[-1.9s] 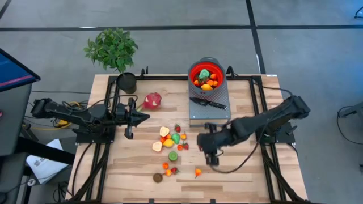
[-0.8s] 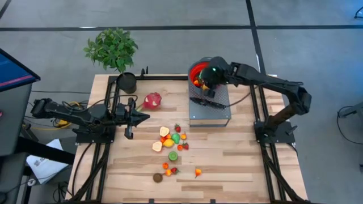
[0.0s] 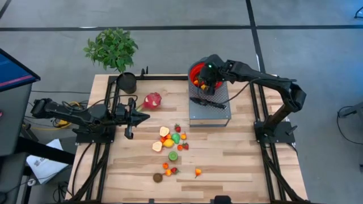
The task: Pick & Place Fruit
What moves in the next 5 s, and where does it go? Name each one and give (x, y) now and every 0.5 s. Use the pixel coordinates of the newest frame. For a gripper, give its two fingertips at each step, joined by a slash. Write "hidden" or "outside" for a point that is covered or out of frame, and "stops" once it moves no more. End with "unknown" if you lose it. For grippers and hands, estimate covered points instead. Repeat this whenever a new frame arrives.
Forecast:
robot's left gripper: (150, 116)/(150, 116) (150, 116)/(150, 116) (150, 116)/(150, 116) (150, 116)/(150, 116) (150, 116)/(150, 116) (150, 116)/(150, 116) (152, 111)/(152, 111) (154, 110)/(154, 110) (161, 114)/(161, 114) (158, 113)/(158, 113) (145, 115)/(145, 115)
robot's right gripper: (204, 81)/(205, 76) (205, 80)/(206, 75) (211, 83)/(211, 83) (212, 95)/(212, 95) (211, 119)/(211, 118) (213, 121)/(213, 121) (213, 121)/(213, 121) (213, 120)/(213, 120) (213, 120)/(213, 120) (213, 120)/(213, 119) (212, 114)/(212, 113)

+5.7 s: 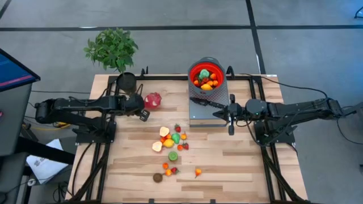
robot's left gripper: (142, 108)/(142, 108) (141, 106)/(142, 106) (138, 104)/(144, 108) (136, 101)/(145, 107) (134, 107)/(142, 112) (134, 107)/(142, 111) (135, 105)/(142, 110) (135, 106)/(142, 111) (135, 106)/(142, 110) (138, 108)/(141, 109) (140, 110)/(141, 110)

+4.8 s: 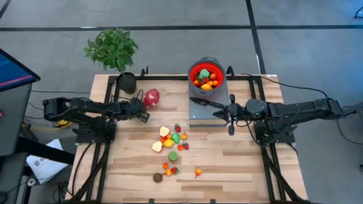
pink dragon fruit: (150, 99) (156, 103) (157, 97) (162, 97) (169, 97) (173, 100) (176, 102) (177, 100) (185, 93) (193, 79) (197, 70)
robot's left gripper: (140, 110)/(140, 110) (142, 107)/(143, 107) (145, 104)/(145, 104) (151, 104)/(151, 104) (160, 100)/(160, 100) (163, 94)/(163, 94) (165, 92)/(165, 92) (165, 88)/(165, 88) (176, 79)/(176, 79) (185, 67)/(185, 67) (188, 59)/(188, 59)

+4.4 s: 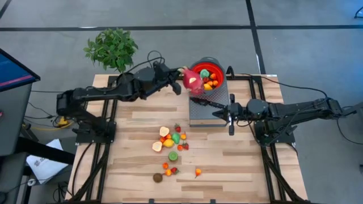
pink dragon fruit: (192, 81) (197, 72) (198, 71) (199, 70) (199, 70) (199, 71) (204, 70) (210, 71) stops
robot's left gripper: (183, 68)/(183, 69) (187, 60)/(187, 60) (189, 60)/(189, 60) (190, 58)/(190, 59) (189, 58)/(190, 59) (188, 57)/(192, 60) (191, 56)/(196, 62) (190, 57)/(193, 60) (179, 73)/(179, 73) (173, 99)/(173, 99) (169, 118)/(169, 118)

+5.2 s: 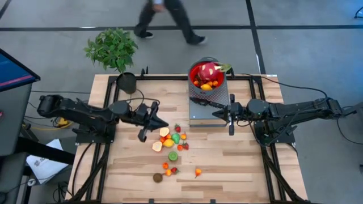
robot's left gripper: (168, 126)/(168, 126) (168, 132)/(168, 132) (165, 127)/(165, 127) (172, 130)/(172, 130) (175, 131)/(175, 131) (167, 129)/(167, 129) (165, 126)/(165, 126) (162, 123)/(168, 125) (155, 125)/(166, 129) stops

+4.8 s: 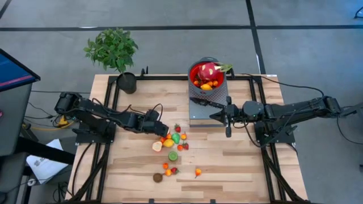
red apple half: (164, 131) hidden hidden hidden hidden hidden hidden hidden hidden (168, 104) (171, 90)
robot's left gripper: (156, 124)/(166, 128) (160, 128)/(170, 132) (160, 129)/(170, 133) (160, 129)/(170, 133) (160, 129)/(170, 133) (161, 130)/(169, 133) (161, 130)/(169, 133) (162, 128)/(169, 131) (163, 122)/(171, 126) (166, 101)/(172, 106) (167, 86)/(172, 91)

